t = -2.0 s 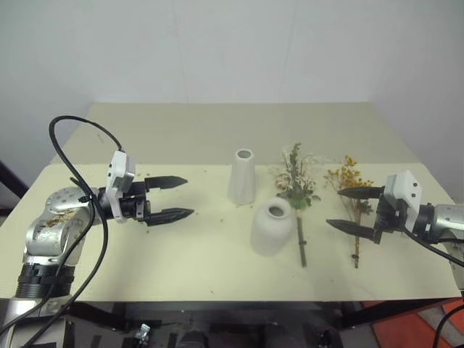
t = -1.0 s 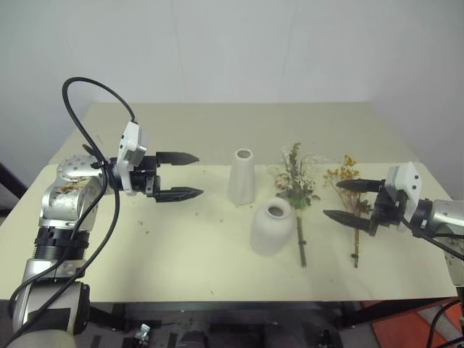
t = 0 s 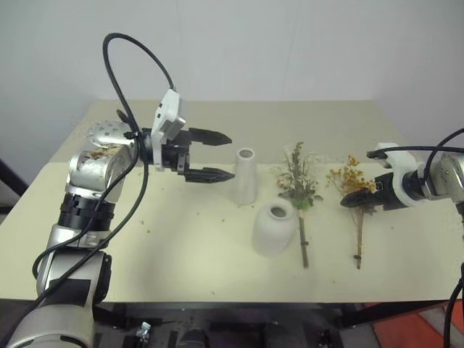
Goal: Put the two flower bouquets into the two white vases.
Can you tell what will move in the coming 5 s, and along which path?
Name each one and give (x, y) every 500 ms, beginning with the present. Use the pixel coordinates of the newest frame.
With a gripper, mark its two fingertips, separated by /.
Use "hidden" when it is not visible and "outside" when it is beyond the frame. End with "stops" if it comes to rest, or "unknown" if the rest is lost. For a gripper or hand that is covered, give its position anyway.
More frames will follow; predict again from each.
yellow flower bouquet: (352, 202) (348, 199) (344, 199) (356, 104) (319, 57) (273, 51) (242, 53) (235, 67) (238, 71) (233, 80) (228, 97)
left gripper: (232, 141)/(236, 175) (241, 143)/(242, 175) (235, 143)/(237, 175) (208, 136)/(215, 166) (192, 139)/(203, 167) (182, 143)/(194, 171) (177, 147)/(189, 174) (178, 150)/(190, 176) stops
right gripper: (344, 199)/(340, 204) (344, 217)/(340, 222) (347, 211)/(345, 215) (349, 137)/(348, 140) (304, 97)/(302, 100) (261, 92)/(259, 95) (233, 93)/(230, 96) (231, 107)/(227, 109) (233, 107)/(229, 110) (231, 115)/(228, 117) (233, 127)/(227, 133)

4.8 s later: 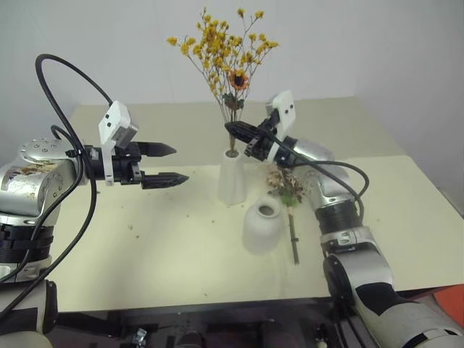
yellow flower bouquet: (228, 88) (228, 111) (228, 133) (231, 132) stops
pink rose and white flower bouquet: (290, 194) (290, 194) (290, 194) (293, 194) (293, 194) (293, 194) (309, 177) (340, 133) (366, 74) (351, 64) (336, 72)
left gripper: (177, 152)/(189, 178) (180, 153)/(192, 179) (183, 154)/(196, 181) (202, 159)/(210, 187) (210, 158)/(216, 187) (210, 162)/(217, 192) (209, 161)/(216, 190) (211, 159)/(217, 189) (215, 161)/(215, 195) (211, 168)/(207, 205) (208, 172)/(203, 209)
right gripper: (228, 123)/(225, 126) (239, 133)/(231, 143) (249, 143)/(238, 160) (290, 175)/(285, 184) (292, 203)/(288, 210) (291, 213)/(287, 221) (307, 200)/(304, 206) (322, 167)/(320, 170) (321, 127)/(318, 129) (303, 125)/(299, 128) (289, 138)/(285, 142)

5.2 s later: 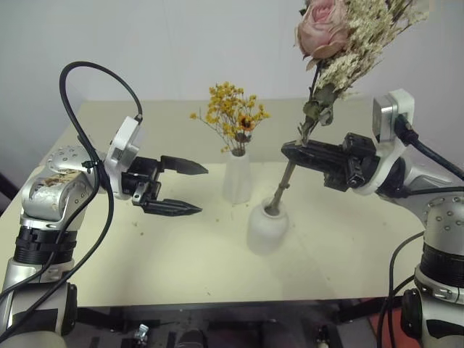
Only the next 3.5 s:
pink rose and white flower bouquet: (331, 77) (315, 96) (297, 113) (291, 125) (295, 141) (262, 158) stops
left gripper: (208, 172)/(202, 210) (208, 172)/(202, 210) (208, 172)/(202, 210) (208, 174)/(202, 211) (207, 174)/(202, 211) (211, 174)/(205, 210) (207, 175)/(203, 211) (183, 185)/(188, 215)
right gripper: (285, 146)/(281, 149) (276, 165)/(273, 169) (266, 185)/(262, 189) (265, 192)/(261, 196) (276, 183)/(262, 209) (273, 184)/(260, 211) (308, 179)/(297, 207) (354, 189)/(338, 212)

